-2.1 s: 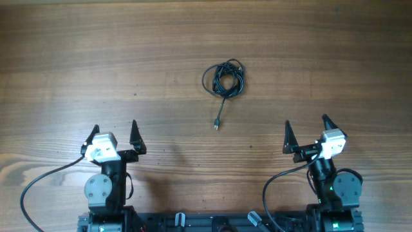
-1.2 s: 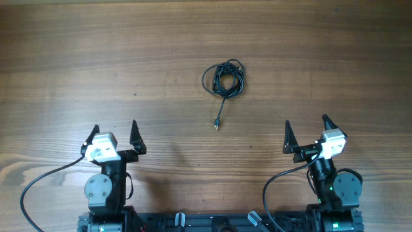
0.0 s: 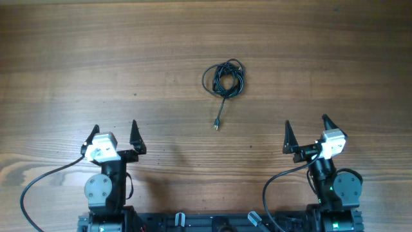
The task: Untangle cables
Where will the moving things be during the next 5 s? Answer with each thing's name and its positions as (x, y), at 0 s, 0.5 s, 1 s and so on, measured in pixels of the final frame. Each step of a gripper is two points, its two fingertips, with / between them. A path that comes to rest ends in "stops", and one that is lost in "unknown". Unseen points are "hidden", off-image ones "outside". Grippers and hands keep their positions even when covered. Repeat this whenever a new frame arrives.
robot's left gripper: (99, 125)/(133, 121) (99, 125)/(133, 121) (99, 126)/(133, 121) (97, 124)/(132, 119) (94, 123)/(129, 118) (80, 119)/(120, 114) (74, 102)/(115, 96) (89, 60)/(128, 58) (130, 49)/(160, 47) (159, 42)/(185, 36) (181, 52)/(208, 45)
robot's right gripper: (288, 122)/(322, 116) (288, 122)/(322, 116) (288, 122)/(322, 116) (287, 122)/(322, 116) (288, 119)/(323, 112) (293, 101)/(332, 92) (285, 90)/(323, 76) (276, 69)/(309, 52) (257, 62)/(279, 54) (253, 64)/(273, 59) (254, 72)/(275, 71)

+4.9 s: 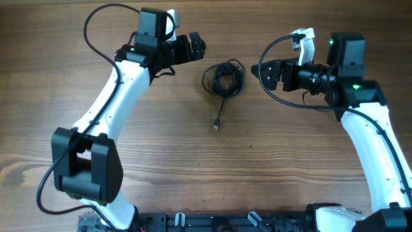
coiled black cable: (225, 82) (225, 82) (225, 82) (225, 82) (225, 82) (225, 82) (225, 82) (225, 82) (227, 81) (229, 68) (230, 52)
robot's left gripper: (178, 52)/(205, 46) (191, 50)/(217, 43) (200, 48)/(225, 42) (194, 48)/(220, 42) (196, 52)/(219, 46) (199, 72)/(218, 70) (193, 70)/(211, 68) (195, 74)/(211, 73) (208, 78)/(208, 78) (220, 36)/(220, 36) (222, 26)/(222, 26)
robot's right gripper: (253, 70)/(273, 68) (256, 72)/(278, 72) (256, 72)/(278, 72) (256, 72)/(278, 72) (256, 73)/(279, 72) (257, 72)/(279, 72) (257, 73)/(280, 74) (257, 74)/(280, 76) (258, 74)/(281, 76) (258, 71)/(282, 72) (259, 71)/(281, 72)

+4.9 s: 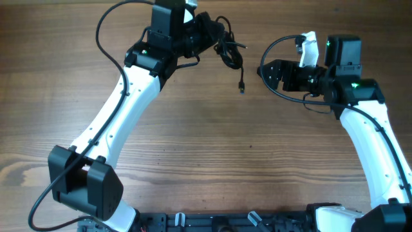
coiled black cable: (230, 52) (229, 56) (225, 60) (225, 60) (225, 60) (225, 60) (229, 66) (235, 76) (238, 77) (239, 71) (238, 69)
robot's left gripper: (222, 27)/(222, 27) (220, 28)/(220, 28) (212, 35)/(212, 35) (211, 36)/(211, 36) (212, 37)/(212, 37) (215, 39)/(215, 39) (198, 51)/(199, 51) (207, 67)/(222, 63) (213, 78)/(236, 75) (213, 84)/(235, 74) (225, 75)/(235, 67)
robot's right gripper: (259, 71)/(281, 72) (259, 69)/(281, 73) (251, 66)/(269, 73) (218, 61)/(233, 68) (216, 52)/(229, 62) (219, 56)/(224, 60) (228, 87)/(230, 88) (239, 86)/(241, 87) (236, 84)/(238, 85) (240, 75)/(241, 76) (236, 72)/(237, 73)

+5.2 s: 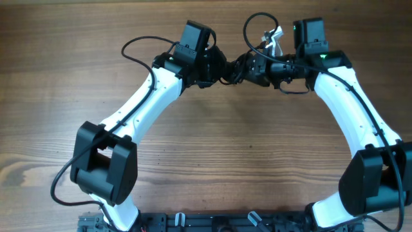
coiled black cable: (238, 69) (243, 73) (242, 73) (242, 73) (243, 74) (245, 75) (245, 75) (242, 84) (242, 99) stops
robot's left gripper: (229, 70)/(230, 69) (235, 78)/(236, 77) (236, 83)/(237, 81) (239, 85)/(240, 83) (237, 87)/(237, 85) (234, 88)/(235, 86) (234, 88)/(235, 86) (215, 97)/(217, 92) (216, 96)/(225, 77) (214, 91)/(226, 82) (231, 100)/(243, 101)
robot's right gripper: (235, 71)/(238, 73) (238, 71)/(251, 78) (241, 63)/(252, 62) (242, 69)/(247, 67) (243, 74)/(245, 74) (252, 81)/(254, 81) (261, 78)/(261, 78) (295, 39)/(296, 39) (271, 55)/(277, 56) (275, 51)/(289, 55) (286, 49)/(301, 54)

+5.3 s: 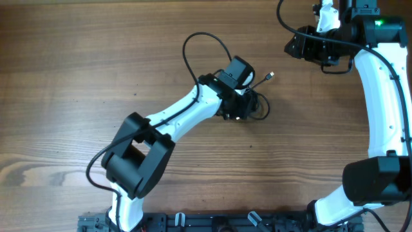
coiled black cable: (245, 101) (245, 104) (248, 109) (251, 114) (242, 93) (235, 59) (232, 43) (232, 44) (234, 46) (239, 54) (280, 77)
robot's left gripper: (234, 104)/(249, 110) (240, 105)/(249, 109) (244, 111)/(250, 116) (252, 119)/(252, 119) (245, 98)/(245, 98) (239, 59)/(239, 59) (236, 40)/(236, 40) (236, 41)/(236, 41) (236, 40)/(236, 40) (232, 52)/(232, 52) (230, 50)/(230, 50)
robot's right gripper: (286, 49)/(301, 54) (285, 50)/(301, 55) (285, 52)/(302, 57) (285, 52)/(303, 57) (285, 49)/(303, 54) (274, 49)/(289, 51) (250, 48)/(258, 45) (241, 46)/(248, 42) (240, 43)/(240, 43) (293, 42)/(294, 42) (315, 51)/(315, 51)

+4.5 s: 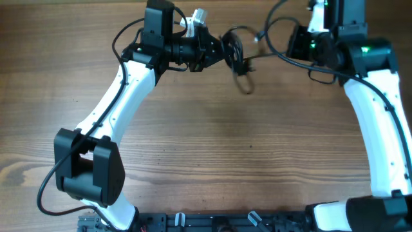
coiled black cable: (239, 54) (280, 77) (280, 93) (251, 93) (259, 100) (260, 99) (260, 99) (259, 99) (259, 97) (249, 88) (221, 55)
robot's left gripper: (232, 52)/(232, 52) (230, 50)/(230, 50) (223, 54)/(223, 54) (209, 61)/(209, 61) (226, 74)/(229, 73) (253, 98)/(261, 99) (261, 102)/(275, 107) (259, 103)/(270, 107) (263, 105)/(269, 108) (254, 102)/(254, 102) (226, 53)/(226, 53)
robot's right gripper: (293, 42)/(294, 42) (315, 51)/(315, 51) (280, 49)/(280, 49) (263, 57)/(263, 57) (265, 56)/(267, 58) (270, 51)/(293, 65) (272, 55)/(296, 67) (272, 56)/(296, 68) (272, 56)/(296, 68) (270, 56)/(294, 66) (253, 50)/(266, 58)

